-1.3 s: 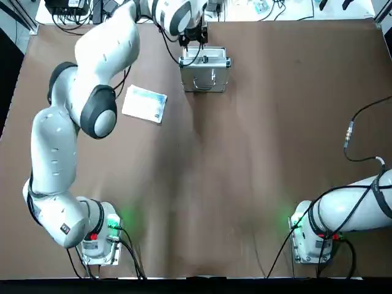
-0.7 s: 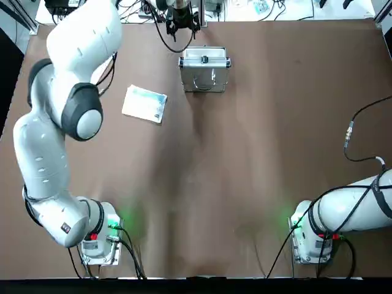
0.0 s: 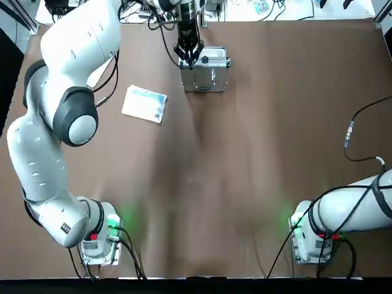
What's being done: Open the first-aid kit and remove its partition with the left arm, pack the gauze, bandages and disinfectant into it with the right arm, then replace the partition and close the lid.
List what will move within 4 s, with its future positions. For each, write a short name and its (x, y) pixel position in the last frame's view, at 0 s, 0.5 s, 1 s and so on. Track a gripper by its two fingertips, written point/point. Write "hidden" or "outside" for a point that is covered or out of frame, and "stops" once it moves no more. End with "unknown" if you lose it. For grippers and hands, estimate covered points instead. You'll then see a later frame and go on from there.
left gripper: (189, 69)/(192, 69) (192, 75)/(194, 75) (192, 58)/(195, 58) (189, 48)/(191, 48) outside outside outside outside outside
right gripper: (321, 8)/(345, 9) (321, 8)/(345, 9) (321, 8)/(344, 9) (319, 9)/(343, 9) (321, 8)/(345, 9) (322, 7)/(346, 8) outside (334, 1)/(359, 3) (333, 1)/(357, 3)

